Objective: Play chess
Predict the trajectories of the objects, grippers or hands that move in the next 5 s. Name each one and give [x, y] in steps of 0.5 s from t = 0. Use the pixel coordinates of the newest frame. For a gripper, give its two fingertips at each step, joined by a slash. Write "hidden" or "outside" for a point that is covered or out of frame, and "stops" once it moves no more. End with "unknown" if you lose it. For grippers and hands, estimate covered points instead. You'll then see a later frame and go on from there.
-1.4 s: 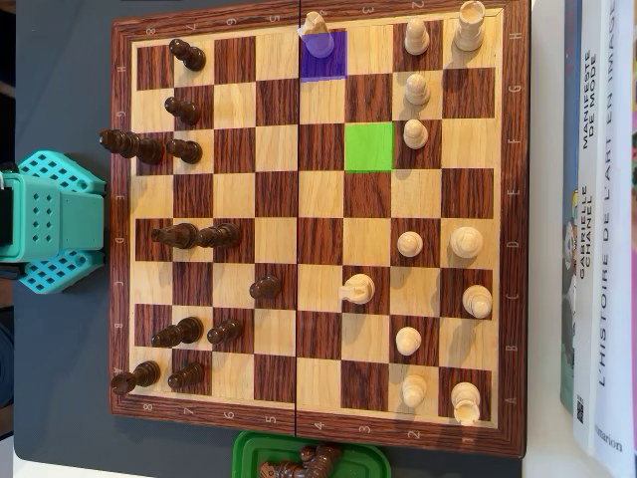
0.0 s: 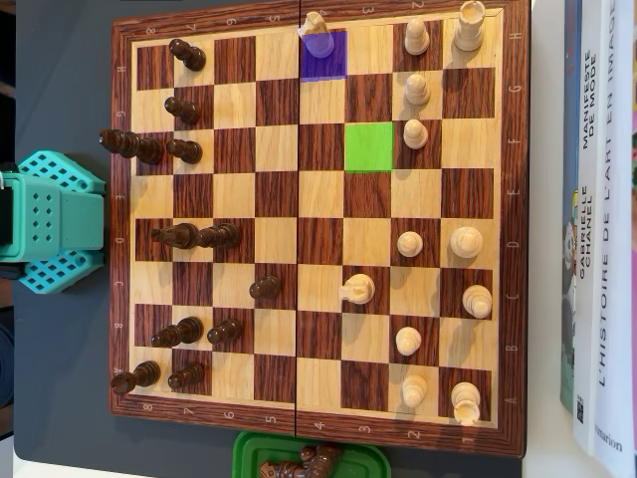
gripper: outside outside outside outside outside [28, 42]/[29, 84] [169, 37]/[177, 62] [211, 20]/[222, 38] [231, 46]/[241, 62] [274, 38]/[284, 53] [287, 30]/[298, 46]

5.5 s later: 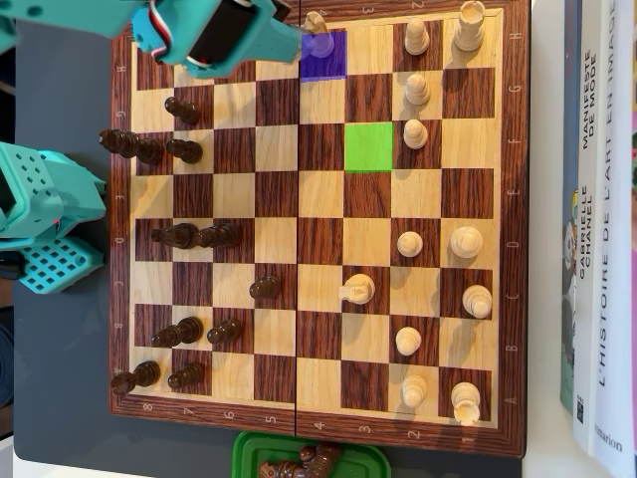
white chess knight: [317, 36] [317, 36] [317, 36] [317, 36] [319, 35] [321, 36] [322, 36] [321, 35] [320, 35] [320, 35] [318, 21]
gripper: [277, 13]/[288, 29] [277, 14]/[287, 29] [287, 15]/[297, 31] [287, 20]/[297, 35] [300, 9]/[310, 24] [303, 16]/[313, 31] [302, 18]/[312, 32] [304, 17]/[304, 17] [304, 17]/[304, 17] [304, 17]/[304, 17] [301, 0]/[301, 0]

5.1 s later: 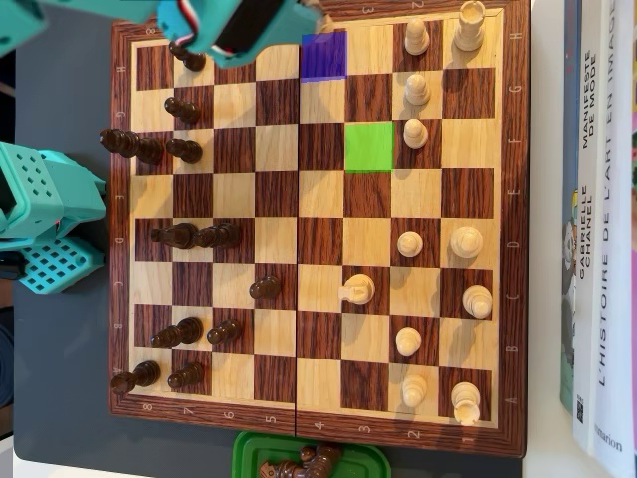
white chess knight: [317, 17] [316, 40] [320, 55] [327, 72] [333, 95] [337, 109] [338, 109] [346, 120] [355, 133] [357, 136] [363, 137]
gripper: [296, 5]/[296, 5] [299, 25]/[299, 25] [307, 40]/[307, 40] [314, 57]/[314, 57] [326, 97]/[326, 97] [326, 98]/[326, 98] [327, 100]/[327, 100] [330, 114]/[331, 114] [349, 119]/[349, 119] [349, 120]/[349, 120] [355, 123]/[355, 123]

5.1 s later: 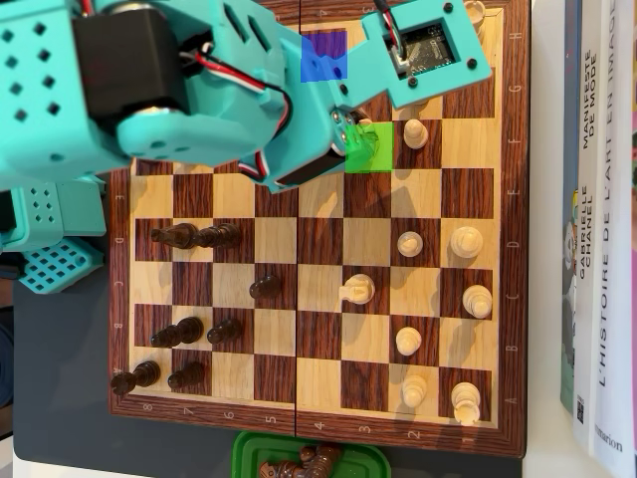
gripper: [355, 123]/[355, 123] [356, 123]/[361, 139] [357, 123]/[364, 150] [344, 102]/[353, 132] [321, 85]/[330, 127] [235, 278]/[229, 322] [242, 307]/[233, 354] [114, 255]/[110, 321] outside outside outside

